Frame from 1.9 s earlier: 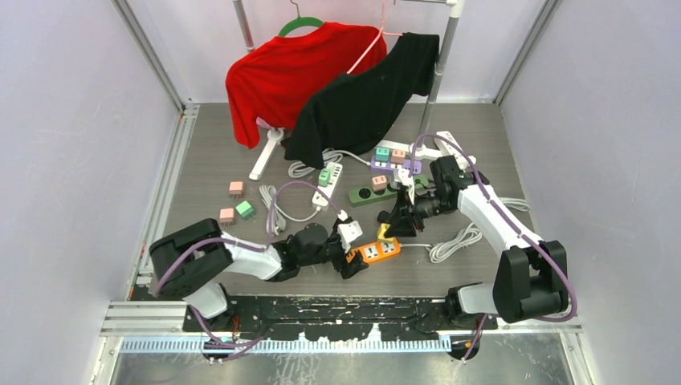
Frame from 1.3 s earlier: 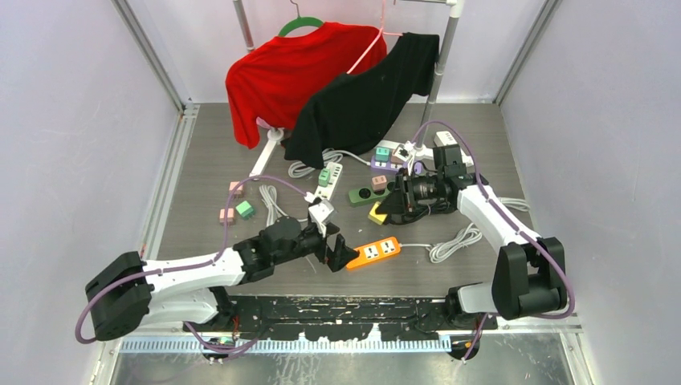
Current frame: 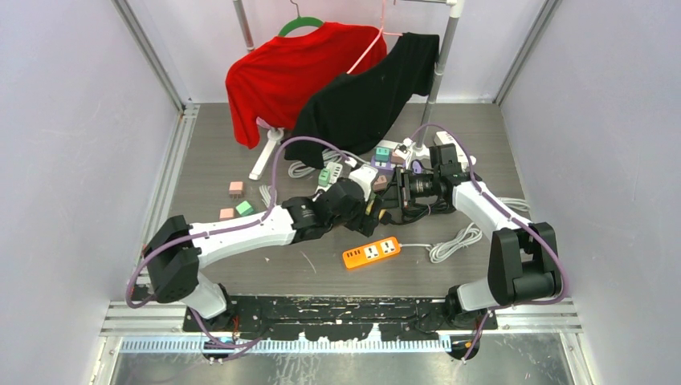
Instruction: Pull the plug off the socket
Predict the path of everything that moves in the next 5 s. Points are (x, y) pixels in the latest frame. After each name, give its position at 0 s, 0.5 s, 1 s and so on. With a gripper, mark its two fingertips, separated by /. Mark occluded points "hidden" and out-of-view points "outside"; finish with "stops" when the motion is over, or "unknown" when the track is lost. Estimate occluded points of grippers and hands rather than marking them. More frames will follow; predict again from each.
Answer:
yellow cube plug: (375, 210) hidden hidden hidden hidden hidden hidden (242, 232) (242, 232) hidden hidden
robot's left gripper: (355, 209)/(378, 221) (366, 207)/(383, 217) (369, 210)/(380, 216) (333, 224)/(344, 229) (277, 221)/(290, 220) (247, 232)/(257, 224) (240, 241)/(249, 231) (239, 240)/(247, 230) (231, 247)/(252, 226) (242, 237)/(263, 217) (271, 224)/(282, 216)
robot's right gripper: (373, 206)/(376, 206) (373, 206)/(376, 205) (373, 206)/(376, 206) (374, 215)/(378, 212) (374, 217)/(379, 212) (375, 217)/(379, 212) (375, 217)/(380, 213) (375, 218)/(380, 213) (375, 218)/(380, 213) (377, 219)/(381, 213) (385, 223)/(388, 202)

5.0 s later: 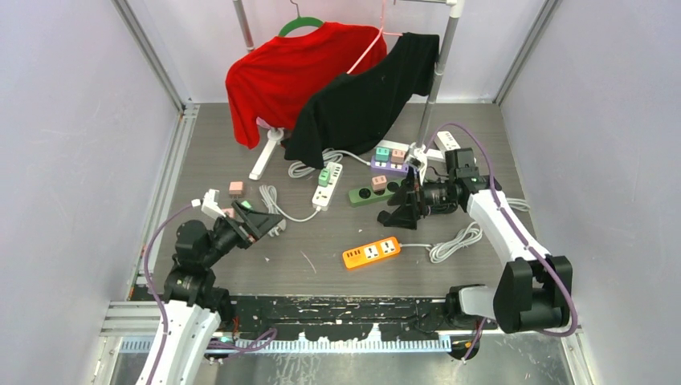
orange power strip: (371, 253) (371, 253) (371, 253) (371, 253) (371, 253) (373, 248) (414, 198) (468, 156) (489, 140) (480, 148) (480, 150)
robot's left gripper: (269, 225)/(281, 216) (293, 233)/(301, 232) (313, 250)/(331, 266) (298, 235)/(319, 254) (293, 229)/(317, 247) (293, 231)/(316, 250) (289, 226)/(314, 245) (286, 227)/(312, 244) stops
robot's right gripper: (384, 222)/(387, 202) (389, 226)/(390, 202) (385, 237)/(387, 208) (381, 261)/(371, 231) (378, 261)/(371, 244) (380, 257)/(373, 241) (415, 208)/(419, 193) (469, 152)/(484, 152) (494, 139)/(509, 145) (470, 149)/(485, 152) (473, 147)/(495, 149)

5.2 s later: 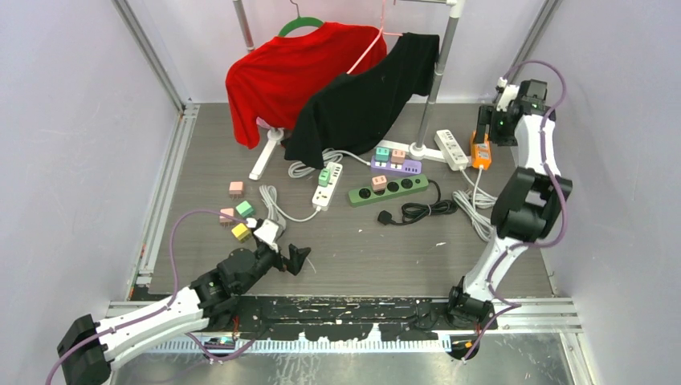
white power strip: (328, 185) (328, 185) (328, 185) (328, 185) (328, 185) (328, 185) (328, 185) (329, 186) (339, 212) (356, 252) (373, 258)
green cube plug: (325, 178) (325, 178) (325, 178) (325, 178) (325, 178) (325, 178) hidden hidden hidden (360, 255) (373, 250)
robot's left gripper: (284, 231)/(310, 247) (281, 229)/(305, 244) (278, 224)/(301, 231) (293, 190)/(323, 197) (295, 201)/(320, 203) (296, 192)/(319, 193) (305, 200)/(330, 205) (316, 199)/(327, 202) (313, 226)/(325, 234) (330, 261)/(336, 275) (357, 254)/(361, 268)
robot's right gripper: (474, 142)/(497, 144) (439, 154)/(464, 147) (425, 169)/(439, 165) (425, 170)/(438, 167) (425, 172)/(438, 169) (425, 173)/(438, 170) (425, 173)/(437, 170) (425, 173)/(437, 170) (424, 174)/(437, 171) (409, 198)/(417, 184) (394, 248)/(391, 219)

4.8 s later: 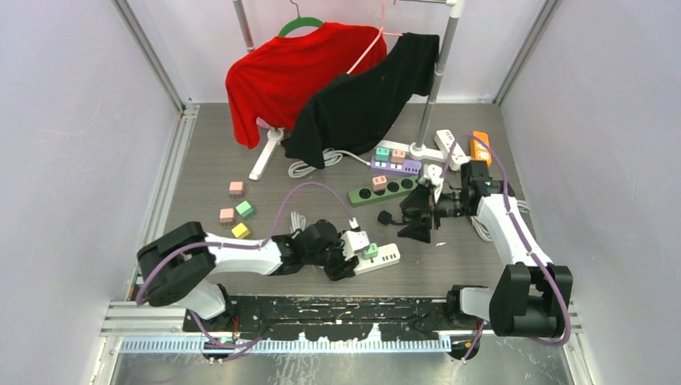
robot's left gripper: (350, 258)/(354, 272) (354, 247)/(362, 269) (337, 235)/(352, 264) (341, 240)/(353, 271) (353, 244)/(362, 272) (359, 252)/(364, 267) stops
robot's right gripper: (398, 232)/(399, 205) (392, 259)/(385, 233) (385, 257)/(378, 236) (380, 258)/(375, 242) stops

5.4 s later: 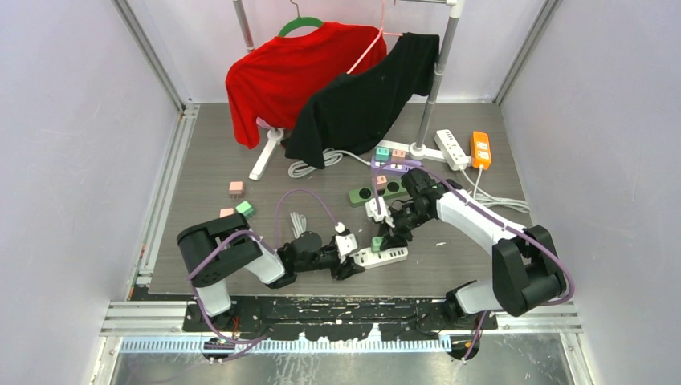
green cube plug: (378, 245) (380, 233) (378, 218) (374, 208) (372, 206) (372, 206) hidden hidden hidden hidden hidden
robot's left gripper: (359, 251)/(364, 266) (355, 249)/(361, 264) (352, 229)/(365, 253) (336, 212)/(361, 228) (341, 208)/(369, 216) (357, 206)/(379, 215) (359, 207)/(378, 214) (362, 208)/(376, 214) (337, 222)/(351, 228) (275, 216)/(290, 215) (239, 216)/(253, 210)
robot's right gripper: (380, 248)/(378, 239) (383, 244)/(381, 235) (378, 218)/(380, 214) (373, 207)/(375, 206) (371, 205)/(373, 206) (370, 205)/(373, 206) (370, 205)/(372, 206) (369, 206)/(372, 206) (370, 211)/(375, 210) stops

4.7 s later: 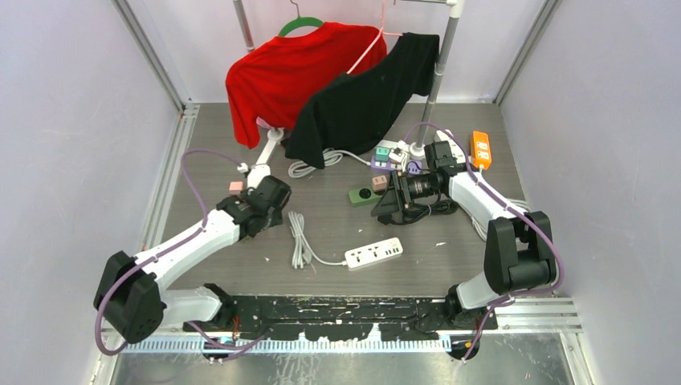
robot's left gripper: (260, 217)/(274, 215) (237, 216)/(249, 209) (233, 220)/(245, 212) (231, 223)/(248, 211) (231, 217)/(250, 202) (260, 213)/(277, 199) (278, 212)/(290, 200) stops
robot's right gripper: (371, 213)/(377, 211) (372, 213)/(377, 211) (372, 214)/(377, 211) (372, 214)/(377, 212) (372, 215)/(377, 212) (373, 216)/(377, 213) (379, 231)/(381, 219) (394, 258)/(388, 231) (393, 269)/(382, 240) (389, 266)/(378, 242) (377, 270)/(367, 246)

